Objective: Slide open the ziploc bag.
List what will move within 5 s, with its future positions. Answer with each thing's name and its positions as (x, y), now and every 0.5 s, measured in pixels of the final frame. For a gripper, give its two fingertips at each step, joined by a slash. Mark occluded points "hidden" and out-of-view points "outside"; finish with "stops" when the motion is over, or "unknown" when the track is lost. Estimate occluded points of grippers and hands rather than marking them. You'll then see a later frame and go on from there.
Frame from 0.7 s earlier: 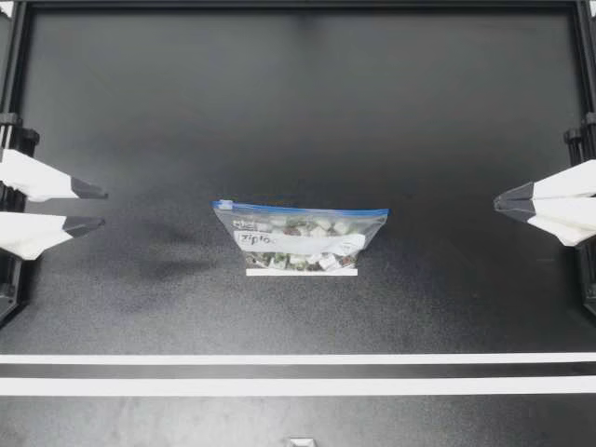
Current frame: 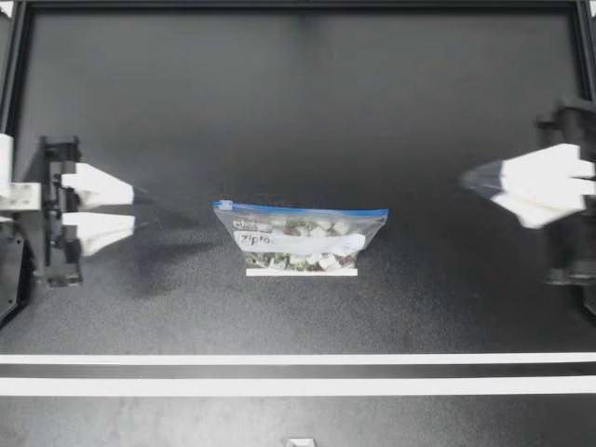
left gripper: (155, 198)/(156, 220) (187, 200)/(189, 224) (214, 202)/(216, 227) (218, 207)/(219, 224) (221, 212)/(222, 221) (225, 216)/(225, 219) stops
right gripper: (462, 176)/(462, 183) (332, 168)/(330, 186) (227, 165)/(224, 191) (224, 180)/(221, 198) (220, 195)/(219, 206) (224, 207)/(224, 213) (262, 210)/(262, 215) (313, 213)/(313, 218) (354, 215)/(354, 220) (365, 214)/(365, 220) (362, 214)/(362, 221)

